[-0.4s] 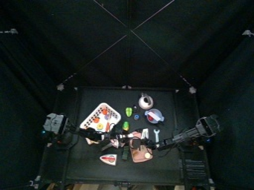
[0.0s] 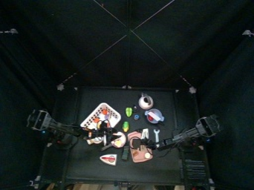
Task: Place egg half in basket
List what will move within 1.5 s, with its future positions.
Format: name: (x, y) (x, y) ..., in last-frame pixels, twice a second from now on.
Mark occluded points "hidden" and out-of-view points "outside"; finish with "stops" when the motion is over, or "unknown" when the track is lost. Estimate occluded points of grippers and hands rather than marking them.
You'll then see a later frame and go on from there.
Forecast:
robot's left gripper: (119, 134) (102, 131) (100, 131) (100, 131)

